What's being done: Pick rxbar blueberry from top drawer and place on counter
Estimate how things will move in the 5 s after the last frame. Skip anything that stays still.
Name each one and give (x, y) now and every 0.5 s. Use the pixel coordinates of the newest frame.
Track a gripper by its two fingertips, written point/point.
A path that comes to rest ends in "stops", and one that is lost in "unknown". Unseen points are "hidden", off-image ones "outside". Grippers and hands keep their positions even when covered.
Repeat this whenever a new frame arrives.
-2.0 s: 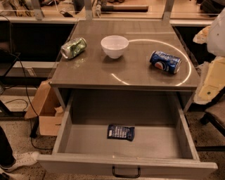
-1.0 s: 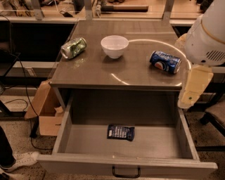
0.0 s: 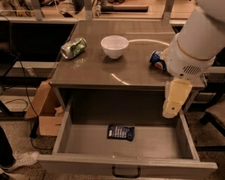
robot gripper with yellow fingers: (168, 116)/(162, 57) (154, 125)/(149, 69) (154, 128)/(148, 72) (148, 133)/(143, 79) (142, 138)/(138, 86) (136, 143)/(134, 94) (135, 144)/(132, 97) (127, 145)/(127, 103) (126, 145)/(126, 104) (125, 145)/(126, 106) (124, 148)/(125, 110)

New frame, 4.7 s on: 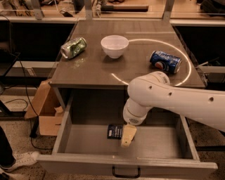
dark blue rxbar blueberry bar: (121, 133) (121, 133) (121, 133) (121, 133) (121, 133) (121, 133) (120, 135) (120, 136) (120, 134) (121, 130) (121, 126)
robot gripper with yellow fingers: (124, 146)/(126, 108) (123, 149)/(125, 112) (123, 151)/(125, 114) (123, 152)/(125, 116) (122, 151)/(124, 118) (121, 148)/(123, 122) (121, 141)/(122, 129) (121, 142)/(122, 130) (122, 140)/(122, 127) (122, 137)/(122, 123) (123, 133)/(122, 119)

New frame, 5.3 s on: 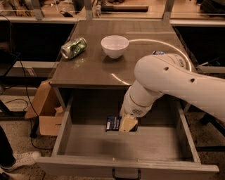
dark blue rxbar blueberry bar: (122, 124) (121, 117) (120, 112) (119, 107) (117, 100) (117, 94) (120, 92) (118, 90) (116, 83) (113, 80) (111, 80)
robot gripper with yellow fingers: (123, 131)/(123, 117) (123, 125)/(122, 109) (122, 121)/(120, 104) (121, 115)/(119, 99) (118, 106)/(117, 92) (118, 100)/(117, 86) (122, 98)/(120, 84) (120, 95)/(118, 81) (118, 89)/(116, 75) (115, 85)/(113, 73) (113, 85)/(112, 73)

